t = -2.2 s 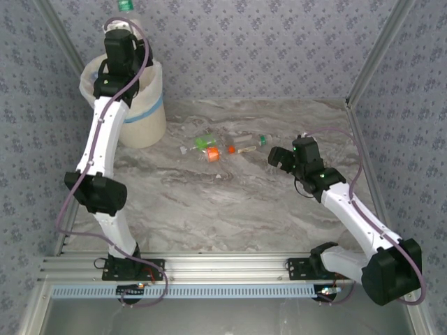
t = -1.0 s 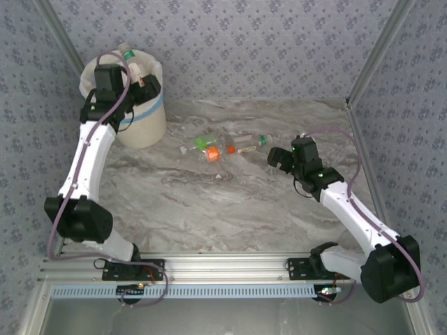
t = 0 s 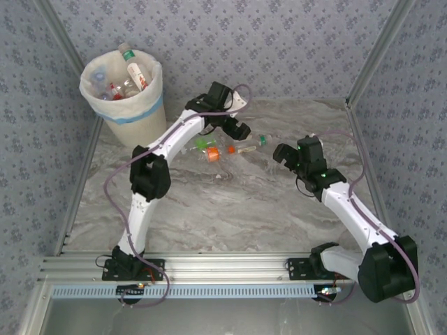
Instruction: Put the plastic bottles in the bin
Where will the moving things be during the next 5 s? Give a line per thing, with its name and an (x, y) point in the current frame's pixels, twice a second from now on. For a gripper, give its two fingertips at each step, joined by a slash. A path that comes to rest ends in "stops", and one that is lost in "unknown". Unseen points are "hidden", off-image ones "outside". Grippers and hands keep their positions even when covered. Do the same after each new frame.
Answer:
clear bottle with green collar: (247, 143) (247, 143) (249, 142) (247, 109) (184, 67) hidden hidden hidden hidden (131, 80) (131, 84)
blue-tinted bottle: (102, 84) (102, 84) (102, 84) (102, 84) (102, 84) hidden hidden hidden hidden (129, 154) (140, 172)
robot's left gripper: (231, 120)/(246, 133) (242, 136)/(253, 153) (246, 142)/(252, 151) (249, 117)/(256, 125) (184, 63)/(198, 66) (115, 59)/(128, 56) (104, 79)/(116, 73) (116, 85)/(128, 80) (124, 86)/(142, 78) (120, 78)/(143, 68) (108, 122)/(130, 107)
robot's right gripper: (280, 151)/(302, 163) (290, 155)/(311, 168) (293, 156)/(314, 170) (293, 158)/(314, 172) (292, 160)/(314, 173) (292, 161)/(313, 174) (292, 161)/(313, 174) (292, 161)/(314, 174) (292, 162)/(313, 176) (292, 162)/(313, 175) (288, 163)/(310, 175)

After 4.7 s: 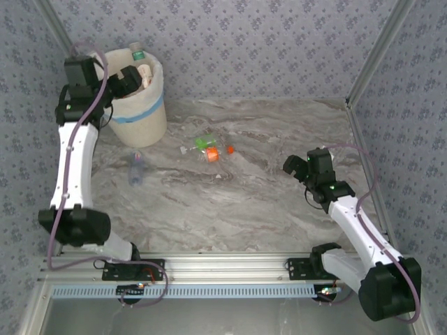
blue-tinted bottle: (136, 168) (143, 174) (139, 143) (136, 112) (133, 93) hidden hidden hidden hidden (108, 71) (108, 71)
robot's left gripper: (110, 86)/(134, 74) (117, 167)/(138, 151) (137, 186)/(156, 177) (147, 168)/(159, 166) (111, 79)/(123, 77) (105, 58)/(118, 60) (91, 58)/(118, 66) (93, 56)/(121, 54) (164, 92)/(188, 90) (184, 125)/(207, 126) (195, 132)/(211, 140)
robot's right gripper: (291, 163)/(312, 176) (287, 163)/(308, 175) (282, 160)/(304, 172) (283, 158)/(304, 170) (278, 156)/(300, 167) (282, 155)/(304, 167) (285, 158)/(307, 170) stops

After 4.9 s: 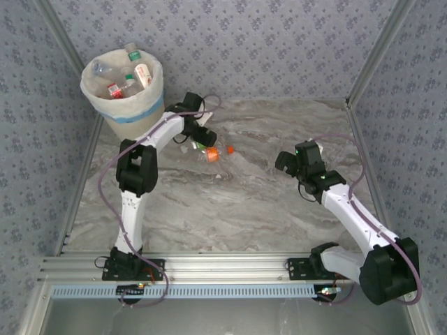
bottle with lime green label: (202, 143) (203, 138) (200, 135) (171, 119) (141, 102) (112, 85) hidden (107, 94) (107, 94) hidden hidden
bottle with orange label and cap: (215, 154) (220, 163) (223, 167) (223, 167) (223, 167) (223, 167) (223, 167) (223, 167) (223, 167) (178, 122) (133, 77)
robot's left gripper: (193, 134)/(211, 142) (195, 136)/(210, 144) (195, 137)/(205, 141) (172, 93)/(186, 96) (97, 64)/(112, 59) (99, 79)/(121, 64) (135, 80)/(161, 73) (217, 144)/(233, 161) (212, 162)/(222, 177) (196, 141)/(205, 147) (142, 84)/(155, 85)
robot's right gripper: (283, 159)/(306, 169) (283, 159)/(307, 169) (283, 159)/(307, 169) (272, 152)/(295, 159) (247, 156)/(271, 153) (246, 159)/(270, 154) (250, 158)/(275, 153) (272, 150)/(297, 155) (280, 151)/(305, 159) stops

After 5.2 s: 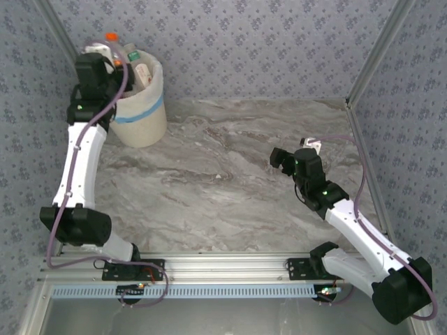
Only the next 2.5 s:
bottle with orange label and cap: (115, 59) (114, 68) (114, 77) (114, 84) stops
robot's left gripper: (111, 71)/(125, 68) (97, 74)/(114, 62) (103, 74)/(125, 59) (101, 99)/(126, 86) (103, 166)/(126, 152) (123, 167)/(146, 161)
robot's right gripper: (278, 150)/(303, 158) (280, 150)/(305, 159) (282, 152)/(307, 160) (287, 153)/(312, 162) (302, 152)/(327, 161) (304, 159)/(330, 166)

